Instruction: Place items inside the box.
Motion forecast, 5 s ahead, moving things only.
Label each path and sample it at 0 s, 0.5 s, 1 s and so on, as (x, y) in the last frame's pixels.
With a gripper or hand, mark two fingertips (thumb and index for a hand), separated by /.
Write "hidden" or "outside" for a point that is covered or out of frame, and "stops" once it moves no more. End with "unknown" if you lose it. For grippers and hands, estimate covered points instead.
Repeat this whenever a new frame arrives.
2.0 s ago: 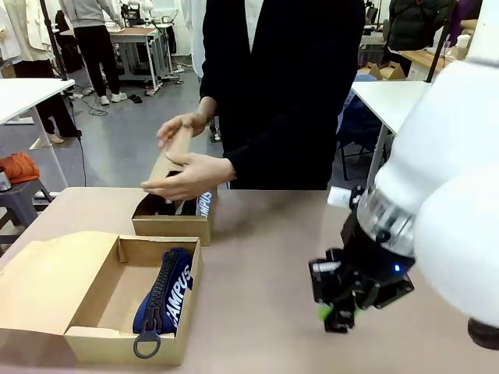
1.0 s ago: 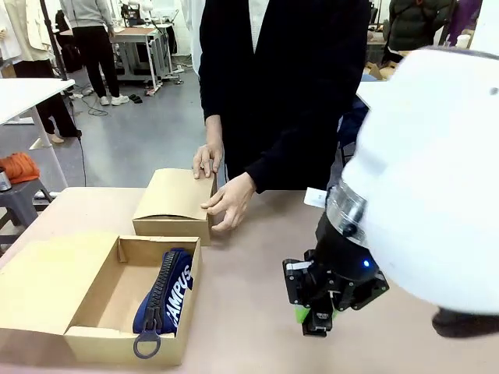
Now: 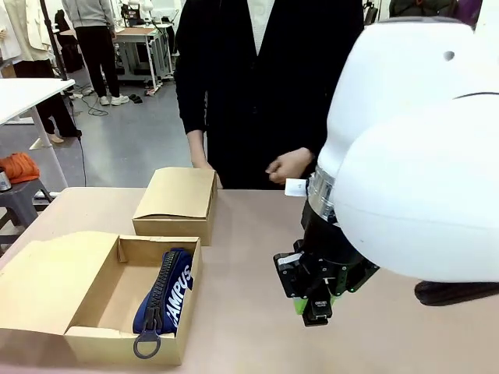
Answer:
black stapler: (317, 305) (221, 280) (141, 261) (127, 267) (118, 279) (129, 306) stops
hand on the left: (221, 188)/(211, 192) outside outside outside outside outside outside (233, 192)/(226, 200) (233, 191)/(226, 200) (238, 190)/(231, 200) (237, 190)/(231, 200)
hand on the right: (267, 171)/(271, 178) (294, 183)/(299, 191) (315, 192)/(320, 201) (314, 192)/(320, 201) (312, 192)/(318, 200) (307, 191)/(313, 200) outside outside (335, 192)/(341, 200) (334, 192)/(340, 200) (331, 191)/(337, 200)
robot's right gripper: (321, 307)/(299, 308) (234, 269)/(211, 270) (150, 271)/(128, 274) (127, 287)/(106, 291) (143, 272)/(91, 279) (141, 271)/(92, 277) (180, 241)/(129, 243) (295, 252)/(243, 252) (284, 241)/(233, 240) (381, 216)/(351, 187) (460, 253)/(452, 211)

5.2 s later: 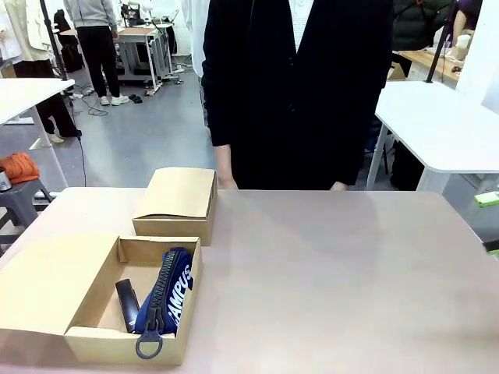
robot's left gripper: outside outside outside outside outside outside outside (3, 269)/(14, 236) (15, 293)/(27, 260) (13, 295)/(26, 261) (24, 295)/(37, 260)
robot's right gripper: (484, 248)/(475, 203) (475, 252)/(465, 209) stops

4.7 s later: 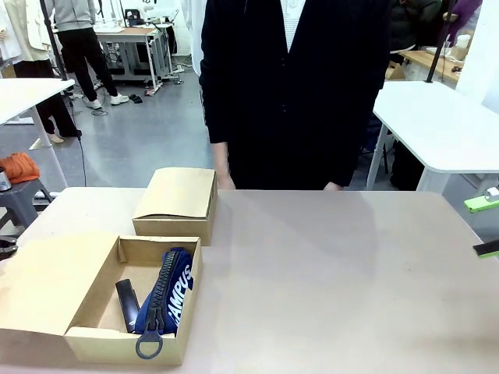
cardboard box with hinged lid: (105, 296) (103, 292) (103, 284) (110, 279) (128, 287) (134, 295) stops
robot's left gripper: (20, 296)/(33, 262) (22, 292)/(35, 258) (19, 261)/(29, 226) (38, 231)/(50, 191) (85, 232)/(103, 191) (120, 249)/(140, 210) (147, 273)/(166, 237) (155, 276)/(171, 241) (62, 264)/(94, 230) outside/(7, 299) outside/(25, 319)

